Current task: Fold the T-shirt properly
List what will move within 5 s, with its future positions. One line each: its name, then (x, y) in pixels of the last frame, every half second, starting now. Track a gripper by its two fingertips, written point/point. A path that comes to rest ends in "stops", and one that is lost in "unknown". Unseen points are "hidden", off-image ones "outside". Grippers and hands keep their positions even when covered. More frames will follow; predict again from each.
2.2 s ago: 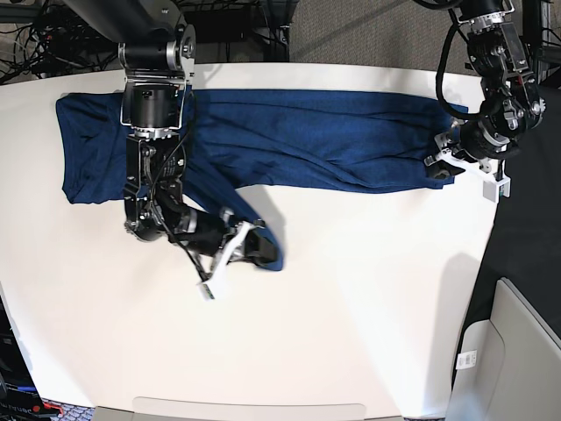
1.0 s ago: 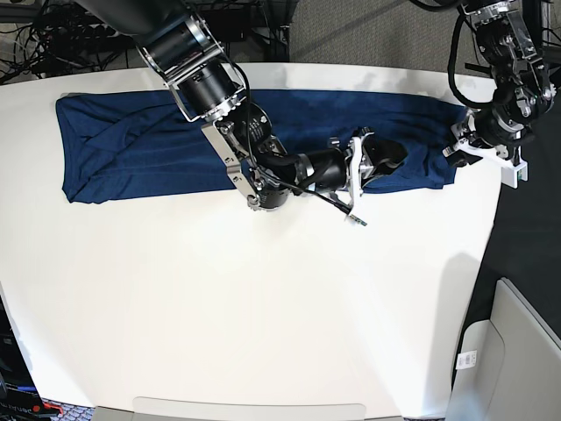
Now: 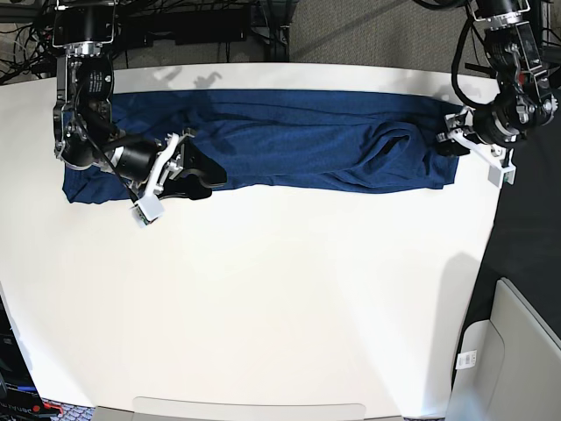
dark blue T-shirt: (253, 143) (253, 143) (253, 143) (253, 143) (253, 143) (253, 143) (252, 143) (253, 147) (221, 146) (205, 146) (200, 146)
robot's left gripper: (457, 145)/(437, 149) (446, 142)/(427, 146) (440, 145)/(421, 149) (458, 165)/(438, 168) (459, 157)/(441, 162) (451, 150)/(433, 155) (429, 147)/(418, 151) (436, 172)/(433, 173) (351, 166)/(349, 166) (281, 180)/(279, 181) (244, 168)/(242, 169)
robot's right gripper: (224, 173)/(211, 184) (212, 162)/(199, 174) (212, 162)/(199, 174) (212, 162)/(199, 174) (212, 162)/(199, 174) (212, 164)/(199, 176) (212, 165)/(199, 177) (194, 170)/(181, 181) (134, 163)/(120, 171) (122, 159)/(108, 166) (122, 160)/(107, 167)

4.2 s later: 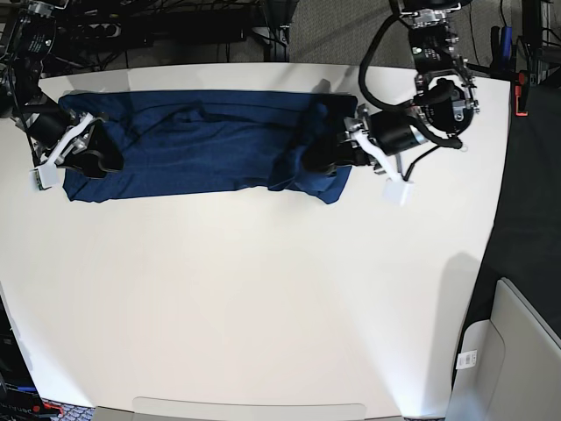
dark blue T-shirt: (209, 146) (203, 146) (198, 146) stops
robot's left gripper: (314, 163)/(311, 163) (270, 177)/(268, 178) (242, 173)/(239, 174) (256, 187)/(248, 188) (332, 186)/(322, 186) (281, 146)/(270, 145) (253, 142)/(242, 140) (273, 156)/(262, 153) (258, 137)/(247, 134) (250, 134)/(239, 130) (278, 145)/(266, 143)
robot's right gripper: (123, 160)/(109, 167) (122, 159)/(108, 166) (123, 160)/(109, 167) (128, 160)/(114, 166) (118, 158)/(104, 163) (93, 155)/(78, 159) (96, 157)/(82, 161) (96, 157)/(82, 161) (96, 158)/(82, 162) (95, 161)/(82, 165) (92, 162)/(79, 167)

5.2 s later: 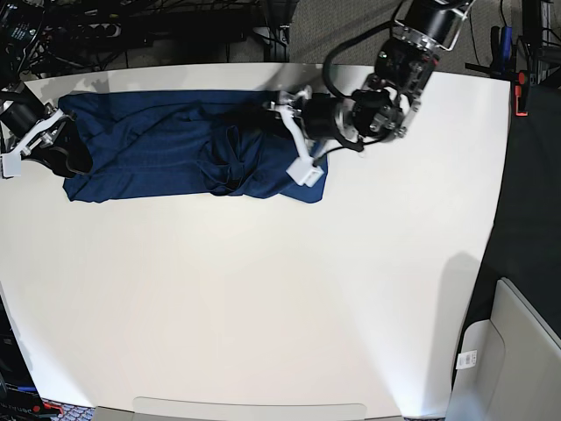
dark blue T-shirt: (196, 146) (195, 146) (194, 146) (194, 146) (194, 146) (192, 146) (183, 146) (190, 149) (197, 150) (199, 150) (204, 150)
robot's left gripper: (252, 127)/(240, 123) (198, 137)/(187, 128) (239, 161)/(227, 154) (358, 159)/(344, 159) (340, 135)/(327, 136) (316, 122)/(303, 122) (310, 123)/(296, 123) (311, 132)/(307, 132) stops
robot's right gripper: (92, 163)/(79, 167) (92, 164)/(78, 168) (78, 161)/(64, 165) (28, 146)/(14, 148) (18, 135)/(3, 138) (13, 141)/outside (13, 145)/outside (20, 133)/(6, 133) (79, 157)/(65, 154) (109, 165)/(95, 164) (120, 155)/(105, 156)

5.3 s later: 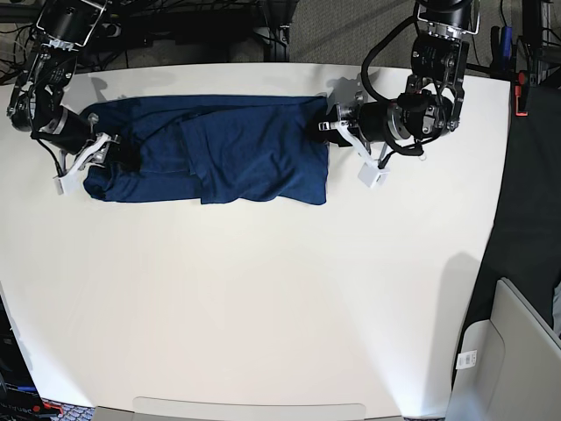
dark blue T-shirt: (209, 150) (205, 149) (240, 155) (277, 159) (284, 163) (291, 168) (293, 168) (294, 167) (296, 168) (304, 173) (304, 173)
robot's left gripper: (315, 132)/(311, 132) (312, 132)/(308, 132) (313, 131)/(310, 131) (313, 128)/(309, 128) (319, 128)/(315, 128) (328, 141)/(324, 141) (327, 140)/(323, 141) (325, 140)/(321, 140) (338, 147)/(334, 148) (346, 152)/(335, 155) (388, 167)/(377, 171)
robot's right gripper: (141, 159)/(129, 159) (116, 163)/(114, 163) (191, 180)/(188, 181) (305, 190)/(302, 192) (303, 170)/(291, 180) (256, 192)/(243, 201) (237, 186)/(223, 197) (333, 163)/(323, 180) (330, 180)/(320, 197) (276, 181)/(264, 195) (264, 182)/(252, 196)

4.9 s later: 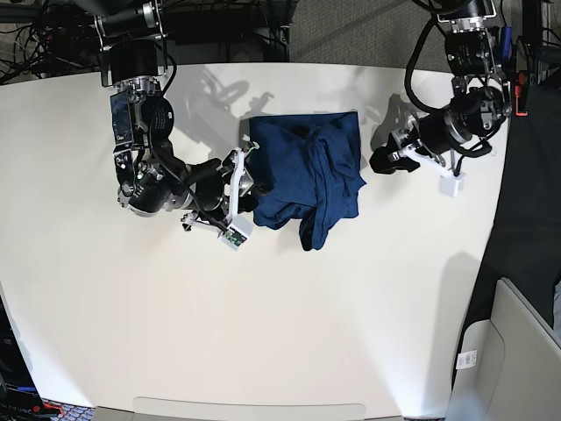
robot's left gripper: (385, 162)/(374, 167) (342, 159)/(334, 158) (332, 147)/(322, 144) (339, 156)/(339, 155) (385, 140)/(384, 140) (391, 146)/(379, 145) (385, 162)/(372, 161) (371, 160)/(359, 159) (358, 157)/(347, 156) (351, 134)/(350, 134) (357, 141)/(356, 141)
robot's right gripper: (267, 181)/(254, 195) (234, 198)/(220, 209) (217, 198)/(203, 209) (219, 200)/(205, 211) (228, 206)/(214, 216) (236, 210)/(221, 220) (235, 209)/(221, 219) (235, 209)/(221, 219) (235, 209)/(221, 219) (237, 209)/(223, 219) (249, 220)/(234, 230)

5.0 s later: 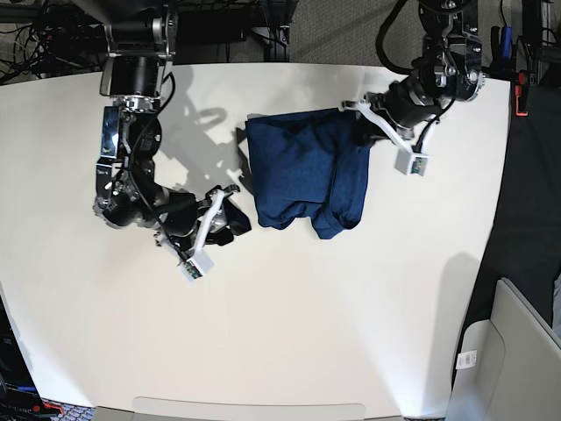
dark blue T-shirt: (308, 168) (309, 168) (310, 168) (310, 168) (311, 168) (315, 168) (318, 167) (321, 164) stops
robot's left gripper: (357, 141)/(356, 141) (362, 198)/(361, 198) (360, 143)/(359, 142) (312, 214)/(311, 214) (291, 223)/(290, 223) (324, 219)/(323, 219) (354, 209)/(353, 209) (370, 173)/(369, 173) (341, 125)/(340, 125) (339, 121)/(339, 121) (362, 156)/(361, 156)
robot's right gripper: (249, 220)/(234, 230) (261, 222)/(254, 227) (264, 221)/(257, 225) (257, 208)/(250, 212) (201, 198)/(194, 200) (184, 192)/(177, 194) (197, 203)/(190, 206) (278, 263)/(271, 267) (316, 233)/(311, 240) (323, 197)/(318, 204) (276, 165)/(270, 173)

